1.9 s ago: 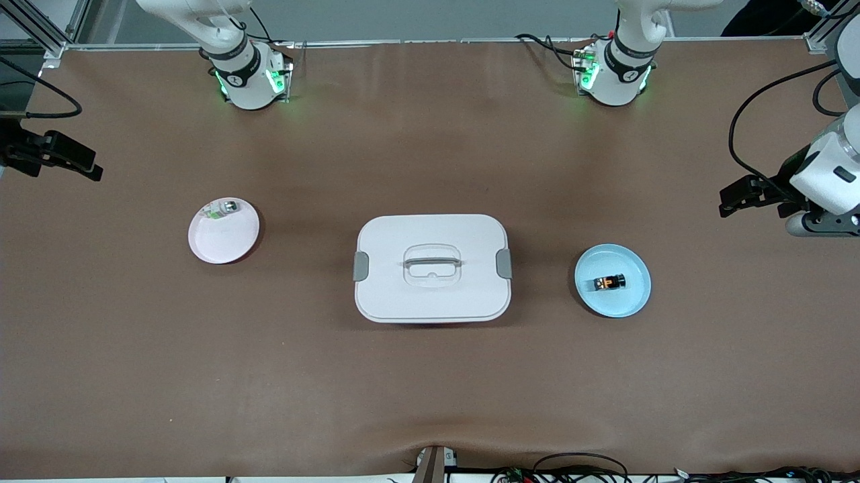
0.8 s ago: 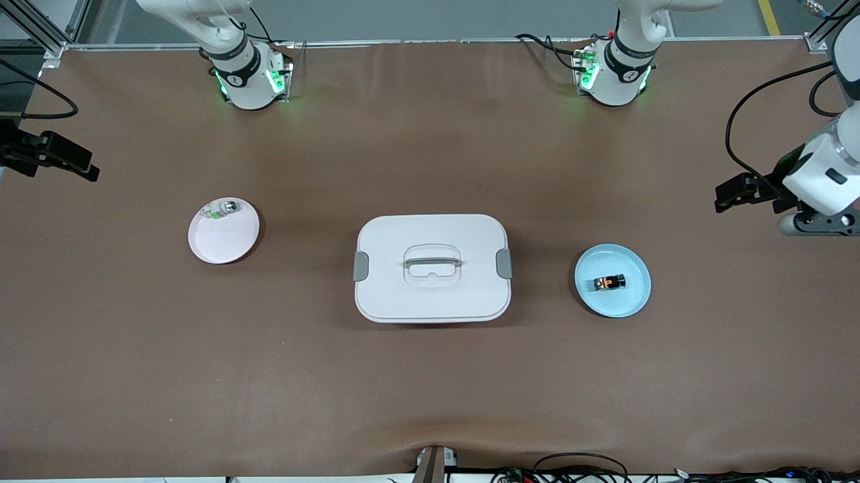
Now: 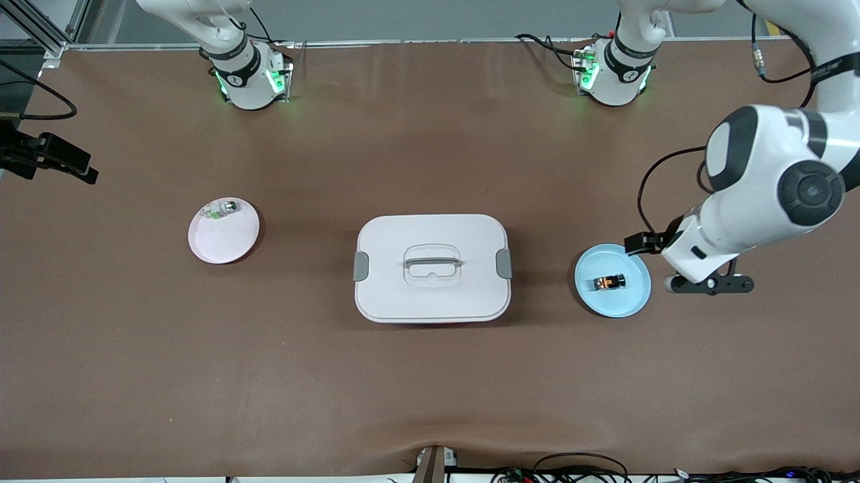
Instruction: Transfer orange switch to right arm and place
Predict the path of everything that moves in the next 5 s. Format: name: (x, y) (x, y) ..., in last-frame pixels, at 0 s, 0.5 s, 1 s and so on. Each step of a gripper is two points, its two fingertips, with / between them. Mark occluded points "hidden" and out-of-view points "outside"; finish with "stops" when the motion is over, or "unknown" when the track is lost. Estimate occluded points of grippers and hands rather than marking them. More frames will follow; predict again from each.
robot's left gripper: (631, 252)/(676, 251) (604, 272)/(645, 270) (598, 275)/(637, 274) (599, 274)/(636, 273) (598, 276)/(634, 271) (596, 279)/(631, 275) (594, 282)/(628, 277) (596, 286)/(622, 282) (596, 288)/(622, 284) (603, 291)/(630, 287) (614, 282)/(643, 275)

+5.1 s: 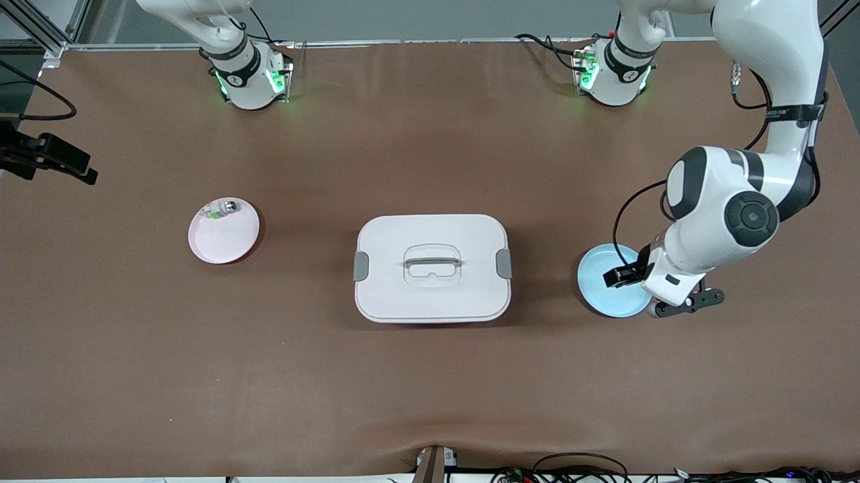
orange and black switch: hidden hidden hidden hidden (491, 219) (471, 210) (442, 205) (426, 198) (418, 195) stops
robot's left gripper: (612, 282)/(641, 275) (579, 284)/(606, 272) (546, 272)/(571, 256) (507, 252)/(523, 227) (483, 238)/(492, 206) (462, 228)/(470, 195) (433, 224)/(437, 190) (416, 215)/(420, 182) (409, 213)/(413, 179) stops
robot's right gripper: (36, 174)/(93, 179) (35, 174)/(93, 179) (35, 175)/(92, 179) (34, 176)/(91, 180) (35, 176)/(93, 180) (52, 177)/(109, 179) (163, 193)/(207, 185) (263, 213)/(300, 206) (331, 218)/(367, 208) (378, 222)/(414, 214) (389, 211)/(423, 202)

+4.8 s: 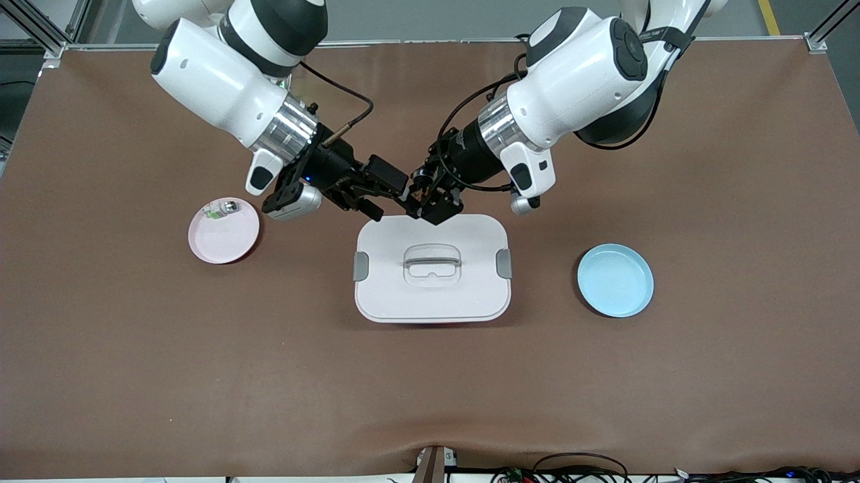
orange and black switch: (418, 196) (418, 201) (414, 199) (410, 196) (408, 196) (399, 201) (381, 209) (335, 220) (279, 221) (239, 212) (213, 206)
robot's left gripper: (410, 214)/(414, 181) (410, 222)/(414, 188) (408, 220)/(411, 187) (403, 216)/(407, 183) (402, 215)/(406, 182) (403, 219)/(408, 176) (413, 226)/(416, 181) (451, 230)/(451, 187) (505, 240)/(517, 204) (608, 225)/(648, 214) (662, 218)/(717, 216)
robot's right gripper: (384, 218)/(418, 210) (399, 202)/(435, 192) (402, 199)/(438, 189) (415, 199)/(436, 193) (418, 199)/(436, 194) (416, 200)/(433, 195) (383, 216)/(402, 207) (330, 228)/(347, 214) (256, 236)/(270, 218) (211, 224)/(223, 205) (203, 217)/(212, 198)

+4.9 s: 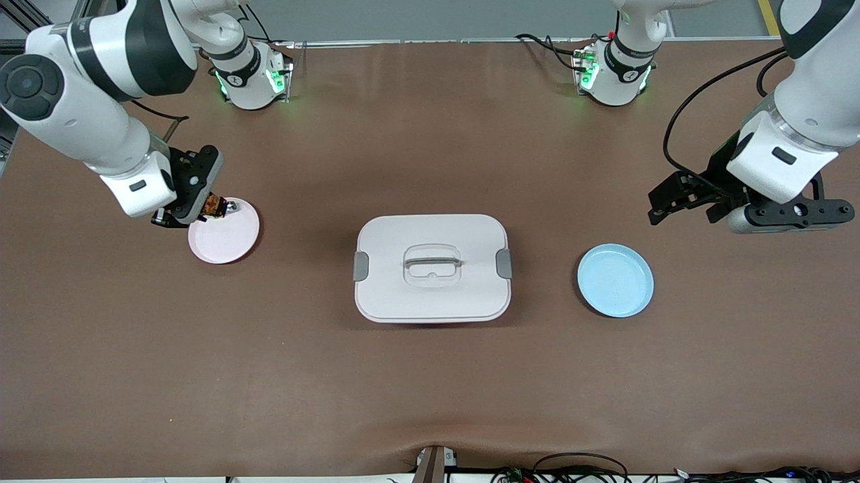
orange and black switch: (211, 205) (219, 206) (221, 208) (218, 213) (223, 221) (227, 226) (228, 229) stops
robot's left gripper: (653, 220)/(706, 218) (700, 221)/(755, 220) (706, 222)/(761, 221) (719, 224)/(774, 223) (729, 217)/(784, 215) (735, 214)/(791, 212) stops
robot's right gripper: (202, 219)/(211, 200) (211, 216)/(220, 198) (212, 222)/(219, 206) (209, 225)/(216, 211) (215, 236)/(221, 222) (221, 237)/(226, 224) (224, 240)/(229, 226) (223, 245)/(229, 230) (214, 254)/(226, 224) (202, 256)/(214, 223) (172, 243)/(193, 209)

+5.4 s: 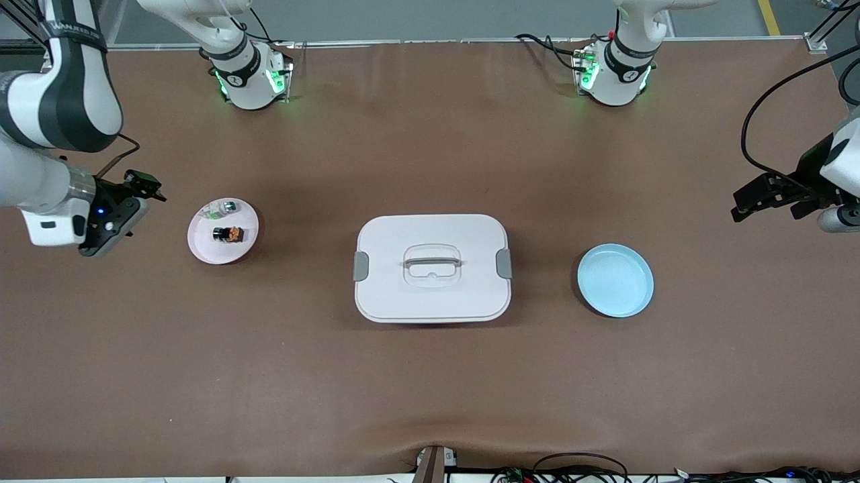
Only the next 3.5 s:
robot's right gripper: (130, 231)/(161, 199) (74, 217)/(121, 196) (45, 203)/(100, 195) (55, 199)/(105, 190) (26, 179)/(83, 171) (20, 175)/(77, 168) (21, 171)/(77, 164) (11, 181)/(70, 174)

